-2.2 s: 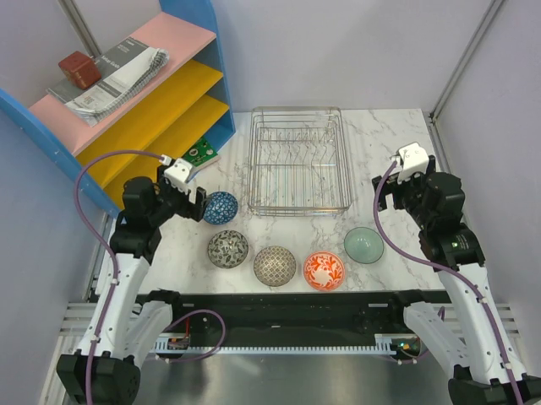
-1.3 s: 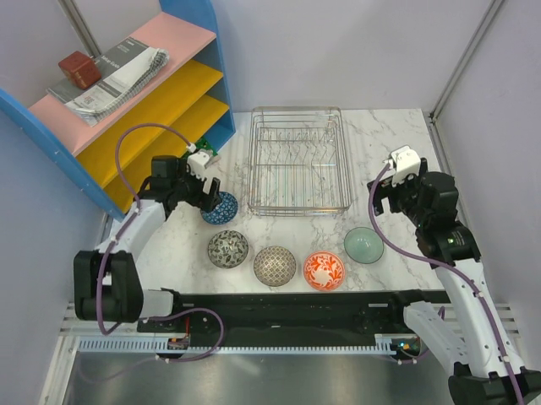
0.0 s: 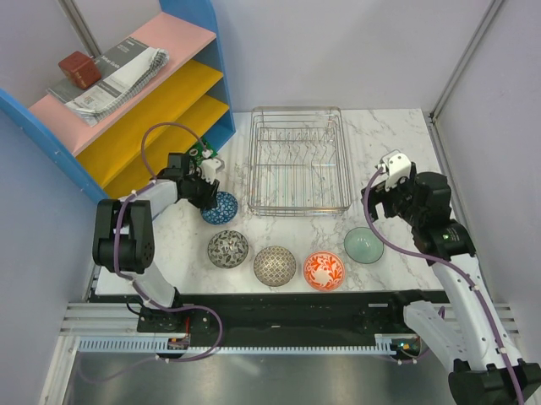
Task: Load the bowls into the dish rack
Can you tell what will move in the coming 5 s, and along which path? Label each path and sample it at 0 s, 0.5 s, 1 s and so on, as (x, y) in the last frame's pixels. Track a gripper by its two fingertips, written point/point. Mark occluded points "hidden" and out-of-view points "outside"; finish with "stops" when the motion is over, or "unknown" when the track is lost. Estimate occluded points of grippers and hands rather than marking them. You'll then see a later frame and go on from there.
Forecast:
blue patterned bowl with red-and-white outside: (220, 208) (221, 206) (219, 194) (233, 178) (260, 177) (265, 169) (266, 166) (267, 166) (273, 169) stops
robot's left gripper: (211, 201)/(217, 205) (216, 200)/(217, 200) (210, 180)/(211, 180) (232, 164)/(232, 164) (268, 166)/(268, 167) (269, 153)/(269, 154) (267, 152)/(267, 152) (270, 153)/(270, 153) (275, 156)/(275, 156) stops
robot's right gripper: (362, 199)/(390, 183) (355, 190)/(382, 173) (326, 175)/(346, 159) (298, 165)/(307, 157) (279, 167)/(283, 165) (280, 174)/(282, 172) (277, 170)/(279, 172) (275, 169)/(278, 171) (275, 166)/(277, 168) (286, 160)/(286, 163) (286, 165)/(286, 168)

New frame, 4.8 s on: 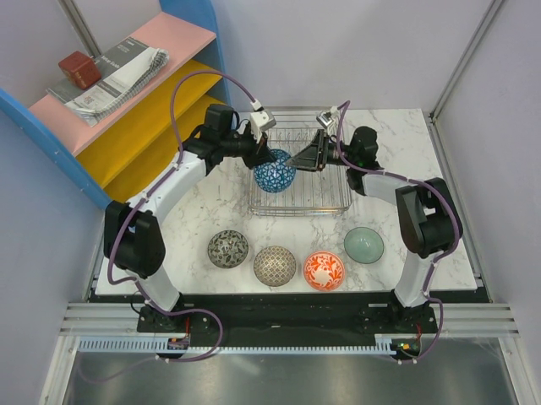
blue patterned bowl with red-and-white outside: (275, 170) (274, 168) (274, 166) (276, 167) (277, 169) (280, 174) (292, 155) (323, 124) (324, 129) (324, 133) (322, 139)
robot's left gripper: (276, 158)/(276, 158) (275, 155)/(276, 155) (276, 154)/(276, 154) (276, 154)/(276, 154) (276, 154)/(279, 158) (271, 146)/(283, 164) (226, 141)/(245, 155) (209, 172)/(230, 184) (206, 180)/(227, 192) stops
robot's right gripper: (286, 164)/(286, 167) (285, 167)/(285, 170) (284, 169)/(283, 172) (287, 167)/(284, 172) (287, 169)/(287, 173) (286, 174)/(292, 179) (292, 155)/(305, 157) (311, 126)/(331, 124) (317, 135)/(338, 130) (321, 133)/(342, 127) (316, 139)/(337, 132)

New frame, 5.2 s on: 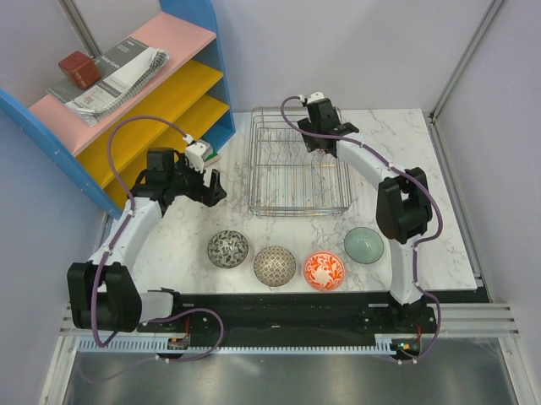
pale green bowl: (363, 245) (363, 245) (363, 245) (363, 245) (363, 245) (363, 245) (363, 245) (364, 245) (365, 240) (368, 202) (339, 161)
robot's left gripper: (204, 182)/(225, 193) (205, 182)/(226, 193) (208, 184)/(228, 197) (210, 186)/(228, 199) (212, 186)/(229, 201) (223, 190)/(237, 209) (222, 184)/(237, 206) (222, 186)/(237, 208) (222, 183)/(237, 205) (227, 173)/(243, 192) (238, 136)/(260, 148)
robot's right gripper: (314, 143)/(334, 135) (313, 144)/(335, 134) (314, 142)/(339, 132) (309, 149)/(334, 139) (310, 150)/(335, 138) (361, 175)/(389, 162) (370, 234)/(390, 219) (371, 241)/(379, 235) (377, 236)/(377, 236) (383, 190)/(383, 190) (349, 152)/(349, 152)

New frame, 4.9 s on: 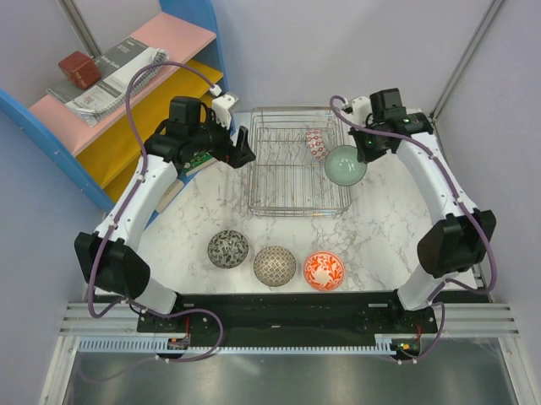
pale green bowl: (346, 165) (315, 145) (294, 143) (283, 142) (276, 143) (275, 143) (275, 145) (278, 152) (277, 154) (271, 152) (272, 154)
robot's left gripper: (234, 143)/(255, 157) (248, 141)/(272, 148) (247, 135)/(271, 140) (252, 138)/(275, 143) (259, 138)/(273, 141) (263, 140)/(266, 141) (263, 142)/(265, 142) (267, 147)/(269, 148) stops
robot's right gripper: (361, 158)/(361, 158) (330, 139)/(330, 139) (311, 142)/(311, 142) (301, 140)/(301, 140) (294, 140)/(294, 140) (293, 141)/(293, 141) (291, 141)/(292, 141) (272, 146)/(295, 139) (278, 145)/(304, 138) (277, 150)/(295, 147) (272, 156)/(285, 157)

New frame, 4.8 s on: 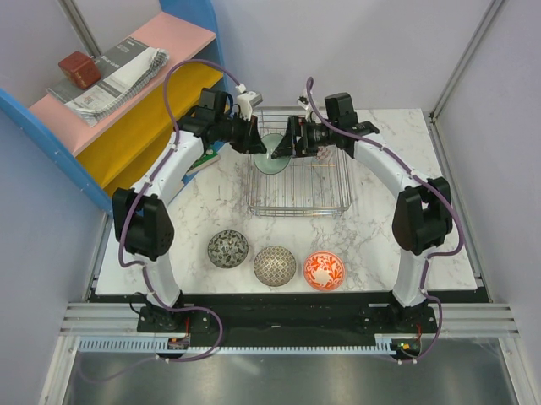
robot's right gripper: (273, 156)/(287, 156) (270, 158)/(279, 161) (276, 153)/(282, 157) (276, 154)/(280, 158) (278, 150)/(280, 157) (278, 152)/(280, 159) (278, 150)/(280, 157) (276, 151)/(278, 158) (275, 154)/(276, 159) stops

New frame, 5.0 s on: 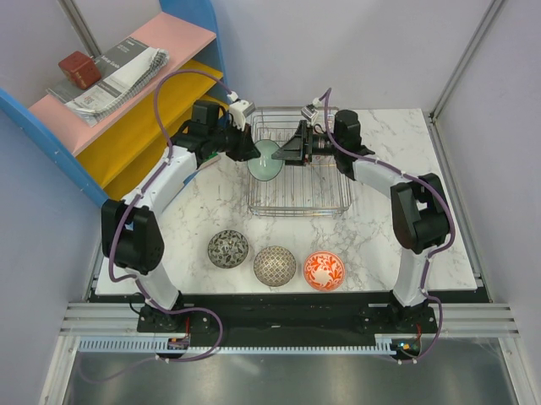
pale green bowl: (265, 160) (269, 167) (280, 148) (298, 124) (294, 133) (286, 136) (279, 139) (275, 144) stops
robot's left gripper: (259, 153)/(261, 154) (252, 144)/(270, 154) (224, 140)/(244, 147) (212, 158)/(232, 165) (202, 164)/(223, 171) (195, 168)/(216, 174) (196, 169)/(216, 176) (196, 170)/(217, 177) (196, 170)/(216, 177) (196, 170)/(216, 178) (196, 180)/(216, 190)
robot's right gripper: (272, 158)/(276, 162) (273, 164)/(280, 169) (276, 148)/(288, 151) (289, 122)/(308, 123) (280, 130)/(300, 126) (274, 135)/(294, 130) (269, 137)/(289, 130) (267, 141)/(286, 134) (264, 144)/(285, 136) (262, 147)/(286, 136) (271, 132)/(298, 121)

